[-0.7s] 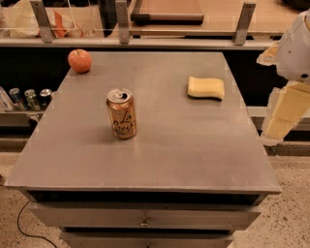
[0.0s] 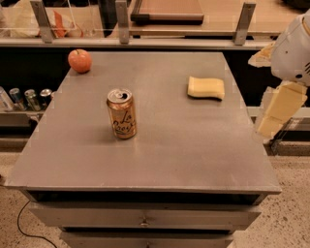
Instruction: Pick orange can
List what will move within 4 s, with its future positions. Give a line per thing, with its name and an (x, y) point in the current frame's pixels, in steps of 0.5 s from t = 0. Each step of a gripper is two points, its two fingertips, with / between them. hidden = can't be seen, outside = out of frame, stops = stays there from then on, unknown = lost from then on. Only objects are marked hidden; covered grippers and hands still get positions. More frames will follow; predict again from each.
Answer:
orange can: (122, 114) (122, 114) (122, 114) (122, 114) (122, 114) (121, 115) (119, 117) (122, 110) (129, 94)
robot gripper: (258, 139)/(249, 62) (215, 138)/(209, 65) (172, 137)/(168, 68) (149, 137)/(146, 74) (126, 137)/(125, 79) (108, 134)/(109, 86) (103, 125)/(105, 95) (108, 116)/(110, 89) (115, 99)/(116, 73)

